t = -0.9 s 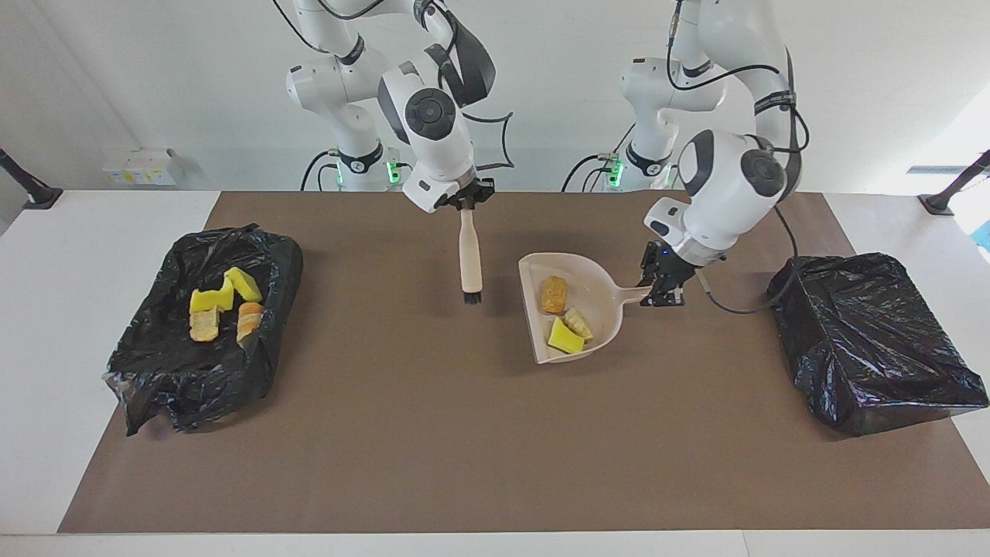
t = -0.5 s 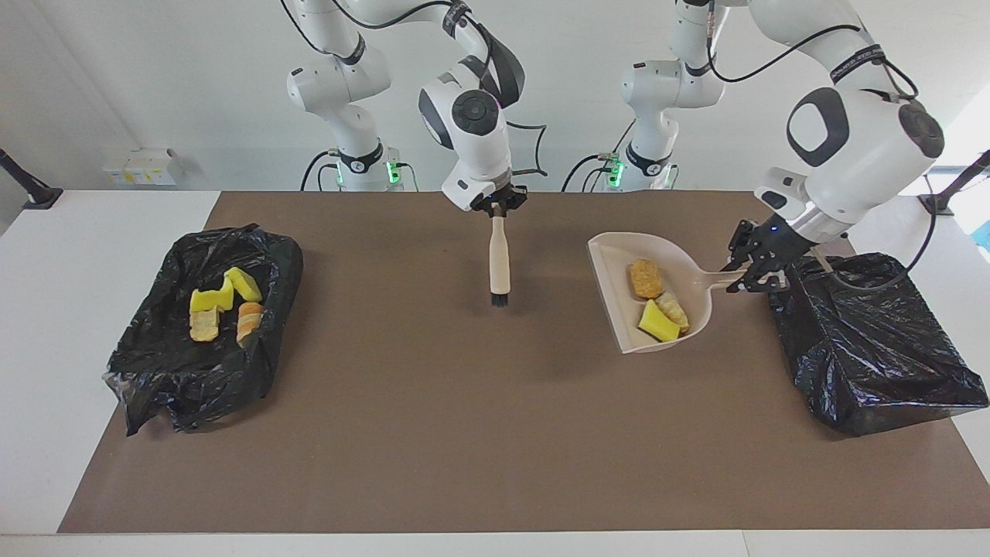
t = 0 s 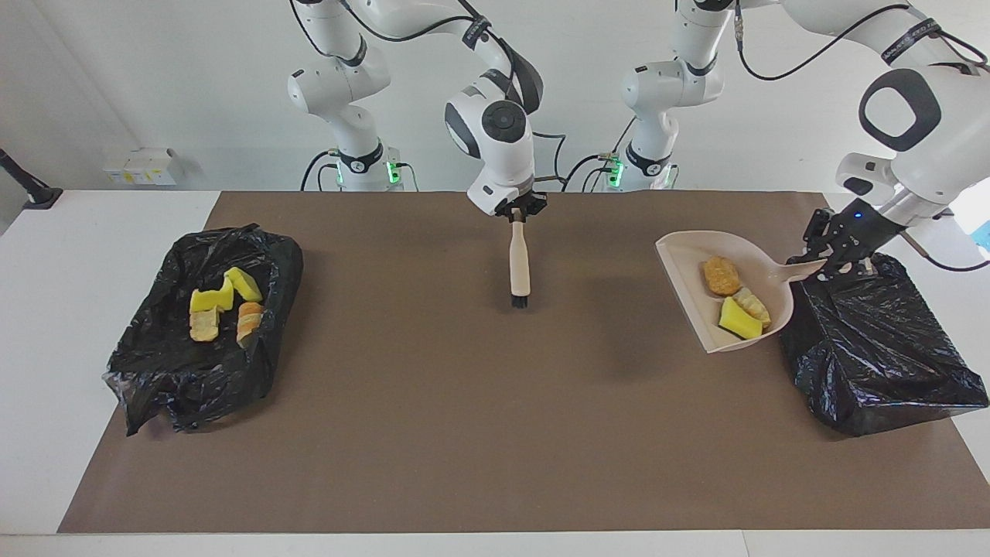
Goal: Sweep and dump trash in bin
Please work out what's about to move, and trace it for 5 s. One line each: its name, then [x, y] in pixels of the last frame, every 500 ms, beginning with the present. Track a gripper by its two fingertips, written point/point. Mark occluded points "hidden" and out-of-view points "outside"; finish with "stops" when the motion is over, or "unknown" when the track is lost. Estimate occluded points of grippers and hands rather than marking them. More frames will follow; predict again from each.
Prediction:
beige dustpan: [725, 288] [831, 274] [907, 286] [936, 298] [938, 286] [903, 283] [775, 306] [677, 352] [565, 395] [536, 398] [538, 402]
brown bread roll: [719, 275] [822, 259] [887, 273] [862, 298] [848, 305] stops
pale bread piece: [750, 305] [858, 289] [925, 301] [897, 333] [886, 349] stops
yellow sponge wedge: [739, 319] [847, 303] [908, 317] [891, 355] [887, 378] stops
robot's left gripper: [869, 250]/[879, 264] [952, 229]/[964, 242] outside outside outside [946, 216]/[961, 229] [825, 244]/[840, 255] [654, 295]/[671, 300] [560, 320]/[575, 322] [543, 335]/[570, 337] [606, 333]/[652, 327]
robot's right gripper: [518, 221]/[528, 220] [515, 225]/[526, 225] [509, 226]/[532, 224] [486, 240]/[524, 238] [398, 269]/[443, 273] [309, 249]/[360, 256] [238, 206]/[295, 212] [206, 192]/[261, 197] [214, 195]/[266, 198] stops

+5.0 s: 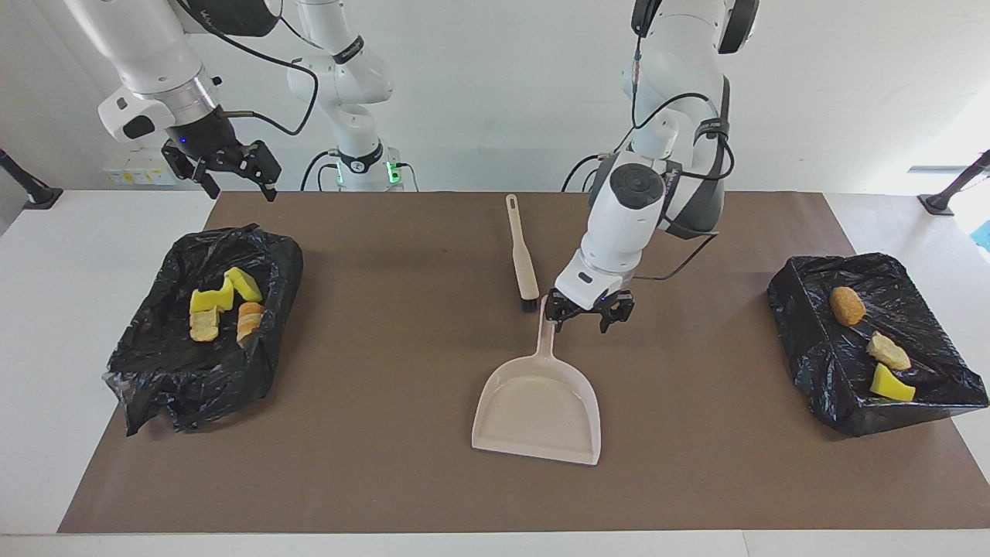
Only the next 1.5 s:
robot's left gripper: [597, 332]/[643, 327] [727, 299]/[774, 295] [762, 228]/[813, 228] [757, 196]/[809, 198]

